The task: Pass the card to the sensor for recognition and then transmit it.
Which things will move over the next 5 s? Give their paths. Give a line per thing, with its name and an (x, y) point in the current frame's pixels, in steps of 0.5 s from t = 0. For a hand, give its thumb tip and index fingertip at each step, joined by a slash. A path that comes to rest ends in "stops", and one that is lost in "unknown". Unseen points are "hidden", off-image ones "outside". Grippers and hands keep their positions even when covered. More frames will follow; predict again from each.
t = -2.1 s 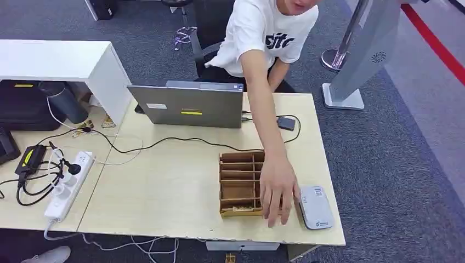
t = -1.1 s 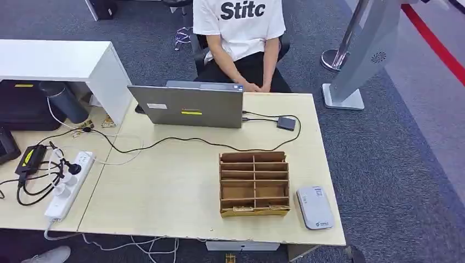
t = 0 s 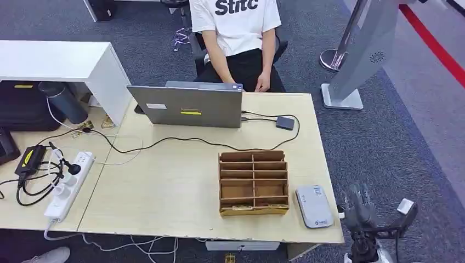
gold printed card: hidden (257, 84) (268, 60) (290, 95) (286, 137) (248, 125) (246, 119) (252, 109) (264, 117) (335, 149) (342, 158)
robot hand: (343, 193)/(353, 185) (343, 161)/(365, 138) (336, 159)/(392, 118) (314, 160)/(356, 117) (277, 151)/(299, 99) (250, 136)/(257, 72) (245, 127)/(250, 80) (252, 112)/(251, 103) (262, 121)/(262, 110) (330, 151)/(331, 142) (339, 160)/(341, 151)
human hand on the left: (238, 86)/(235, 92) (256, 81)/(252, 85) (264, 59)/(262, 62) (282, 87)/(283, 93) (278, 127)/(276, 134) (237, 118)/(237, 127) (234, 113)/(236, 122) (236, 96)/(243, 107) (251, 66)/(246, 73) (235, 85)/(232, 91) (234, 85)/(230, 91)
human hand on the right: (256, 89)/(260, 95) (262, 87)/(264, 95) (261, 94)/(263, 100) outside outside outside outside outside (265, 95)/(267, 101) (253, 89)/(256, 93) (256, 89)/(259, 94)

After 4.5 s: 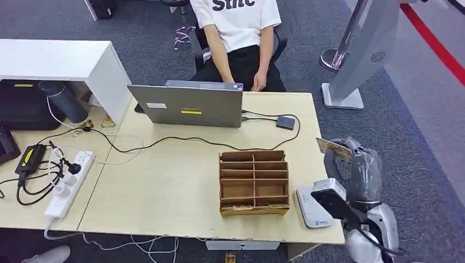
gold printed card: (335, 149) (342, 158) (324, 172) (305, 187) (300, 190) (304, 184) (301, 180) (223, 123) (187, 100) (185, 96) (180, 86)
robot hand: (330, 151)/(331, 142) (339, 160)/(341, 151) (320, 176)/(321, 167) (302, 191)/(300, 183) (297, 195)/(295, 186) (301, 191)/(301, 180) (299, 185)/(299, 174) (223, 127)/(221, 114) (188, 106)/(186, 91) (185, 104)/(184, 89) (185, 106)/(182, 83)
human hand on the left: (235, 85)/(232, 91) (234, 85)/(230, 91) (229, 81)/(225, 87) (225, 78)/(219, 84) (229, 79)/(224, 85) (238, 84)/(236, 89) (245, 86)/(246, 92) (244, 85)/(243, 90) (202, 73)/(186, 78) (183, 90)/(174, 97) (174, 79)/(173, 87)

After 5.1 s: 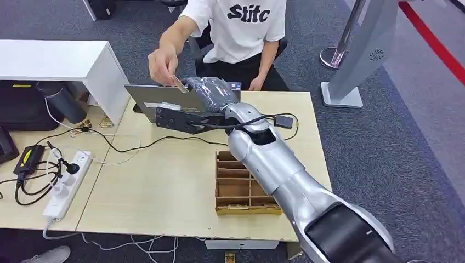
gold printed card: (179, 84) (239, 78) (235, 68) hidden hidden hidden hidden hidden hidden hidden hidden
robot hand: (185, 106)/(181, 81) (179, 113)/(179, 63) (223, 153)/(219, 100) (273, 173)/(274, 127) (293, 198)/(289, 153) (289, 221)/(276, 174) (279, 231)/(259, 186) (274, 232)/(254, 189) (274, 227)/(256, 183) (276, 223)/(259, 180) (276, 219)/(262, 178)
human hand on the left: (172, 75)/(173, 83) (235, 62)/(230, 65) (242, 59)/(238, 65) (243, 69)/(239, 76) (245, 72)/(242, 80) (247, 72)/(246, 80) stops
human hand on the right: (249, 89)/(254, 94) (243, 76)/(240, 82) (240, 65)/(234, 70) (243, 68)/(240, 76) (245, 70)/(243, 78) (247, 71)/(245, 80) stops

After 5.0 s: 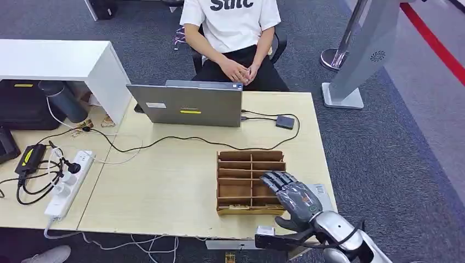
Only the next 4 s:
gold printed card: (274, 206) (275, 206) (276, 205) (279, 198) (293, 174) (262, 145) (198, 100) (191, 92) (185, 84)
gold hotel card: (238, 207) (238, 207) (238, 207) (239, 205) (243, 195) stops
robot hand: (276, 219)/(262, 178) (275, 207)/(271, 199) (274, 207)/(272, 198) (279, 201)/(278, 193) (307, 180)/(306, 172) (254, 148)/(251, 140) (198, 105)/(193, 97) (196, 105)/(187, 91) (194, 104)/(182, 86)
human hand on the left: (248, 72)/(247, 80) (248, 72)/(247, 80) (248, 72)/(247, 80) (249, 72)/(247, 80) (249, 73)/(248, 81) (247, 74)/(246, 83) (209, 48)/(197, 55) (200, 63)/(185, 74) (191, 78)/(172, 94)
human hand on the right: (249, 71)/(247, 81) (249, 71)/(247, 81) (249, 71)/(247, 81) (249, 71)/(247, 81) (250, 72)/(248, 82) (247, 73)/(245, 84) (253, 90)/(256, 95) stops

